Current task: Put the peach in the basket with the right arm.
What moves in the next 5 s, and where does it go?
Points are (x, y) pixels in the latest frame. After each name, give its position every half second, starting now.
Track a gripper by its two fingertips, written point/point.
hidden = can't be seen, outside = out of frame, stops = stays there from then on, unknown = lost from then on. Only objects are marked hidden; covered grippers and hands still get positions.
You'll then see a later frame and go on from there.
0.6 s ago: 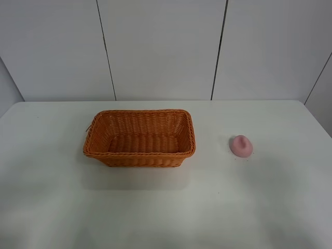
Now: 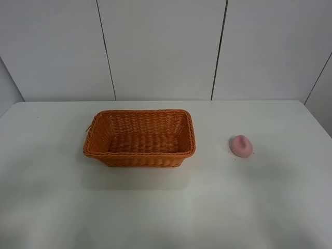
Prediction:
pink peach: (241, 146) (241, 146) (241, 146) (241, 146) (241, 146) (242, 144) (248, 131) (248, 91) (205, 83) (160, 106) (141, 133)
black robot gripper: outside outside (244, 126)/(276, 123) (230, 132)/(261, 128) (227, 141)/(255, 138) (230, 146)/(252, 144) (242, 129)/(244, 132) (241, 89)/(243, 93) (198, 80)/(200, 84) (153, 103)/(155, 107) (131, 132)/(142, 130)

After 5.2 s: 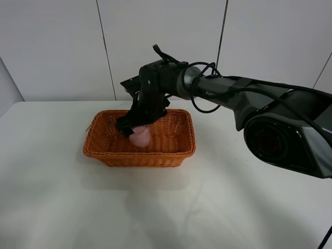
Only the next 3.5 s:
black robot gripper: (127, 137)/(145, 130) (140, 109)/(165, 100) (171, 82)/(201, 75) (217, 76)/(247, 73) (253, 82)/(286, 80) (283, 117)/(324, 110) outside outside

